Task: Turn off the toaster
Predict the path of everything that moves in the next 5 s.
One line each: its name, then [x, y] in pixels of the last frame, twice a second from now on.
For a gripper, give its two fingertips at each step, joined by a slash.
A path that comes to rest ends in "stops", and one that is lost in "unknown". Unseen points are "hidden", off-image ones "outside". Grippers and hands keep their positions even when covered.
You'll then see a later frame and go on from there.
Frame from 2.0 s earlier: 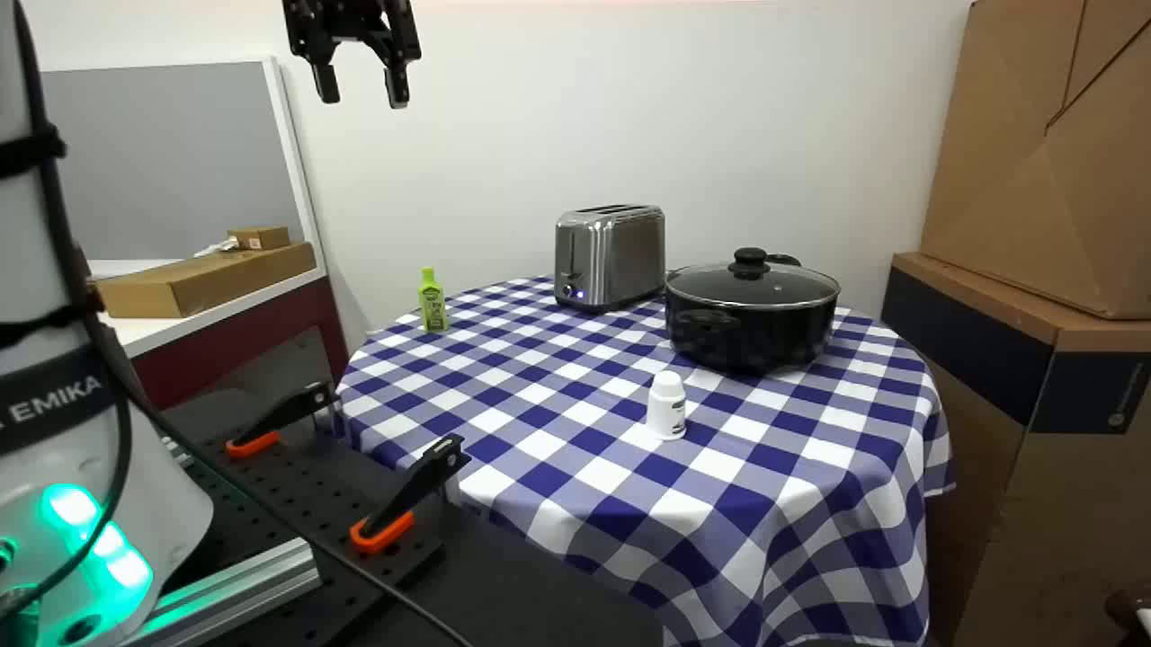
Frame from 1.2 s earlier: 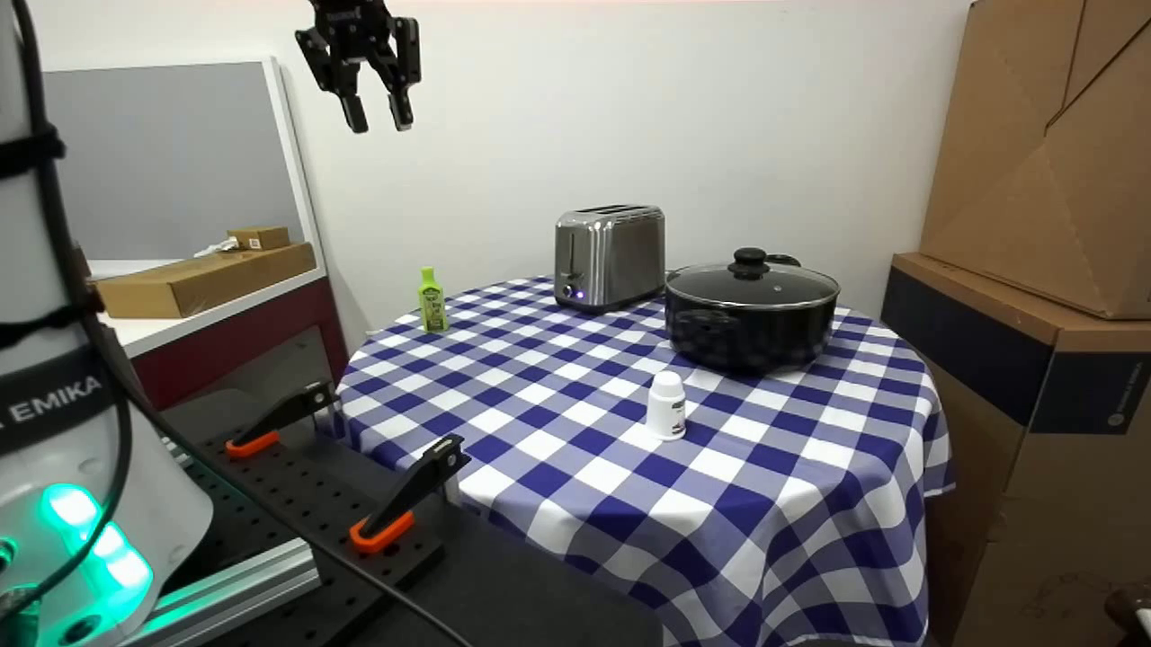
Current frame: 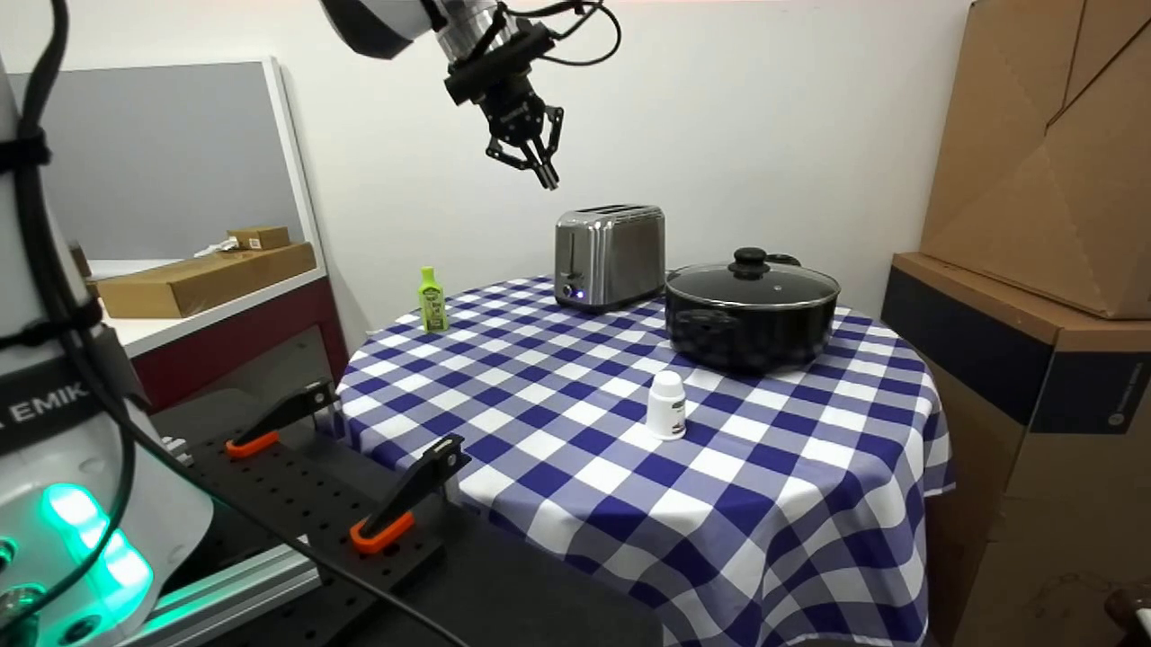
gripper: [554, 187]/[554, 187] [566, 227]/[565, 227] [573, 257]/[572, 257] [569, 280]/[569, 280] [580, 294]/[580, 294] stops

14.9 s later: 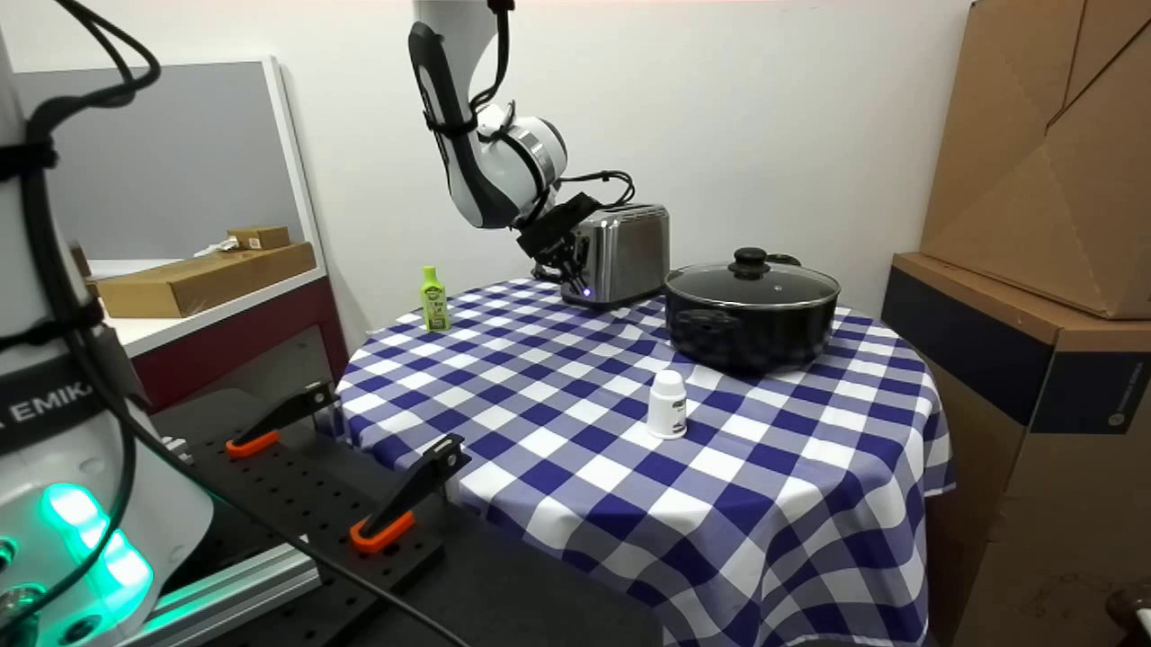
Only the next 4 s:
gripper: [583, 291]/[582, 291] [583, 290]/[583, 290] [586, 295]/[586, 296] [584, 298]/[583, 298] [580, 300]/[580, 301] [578, 277]/[578, 277] [560, 238]/[560, 238] [528, 220]/[527, 220] [478, 209]/[467, 206]

